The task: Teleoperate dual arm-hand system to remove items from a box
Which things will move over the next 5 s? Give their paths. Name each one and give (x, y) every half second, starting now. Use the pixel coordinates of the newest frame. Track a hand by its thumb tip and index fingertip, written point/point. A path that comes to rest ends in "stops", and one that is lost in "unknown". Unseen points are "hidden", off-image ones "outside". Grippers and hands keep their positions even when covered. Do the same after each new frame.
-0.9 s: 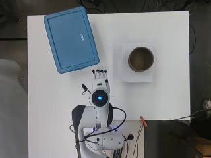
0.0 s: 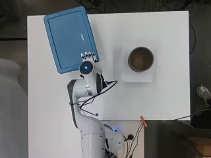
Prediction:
blue plastic lid: (72, 40) (72, 40) (72, 40) (67, 36) (61, 24) (37, 47) (23, 80) (31, 107) hidden hidden hidden
five-fingered robot hand: (81, 76)/(82, 54) (78, 73)/(77, 54) (77, 69)/(75, 55) (68, 63)/(61, 50) (56, 40)/(49, 33) (30, 59)/(25, 52) (16, 90)/(10, 84) (22, 117)/(15, 113) (24, 90)/(22, 77) (44, 71)/(44, 59) (64, 55)/(66, 43)

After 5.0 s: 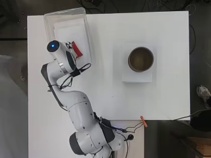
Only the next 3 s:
five-fingered robot hand: (64, 55)/(66, 43) (68, 54)/(72, 41) (61, 53)/(59, 36) (64, 54)/(64, 40) (68, 55)/(69, 43) (85, 57)/(88, 48) (122, 61)/(125, 54)

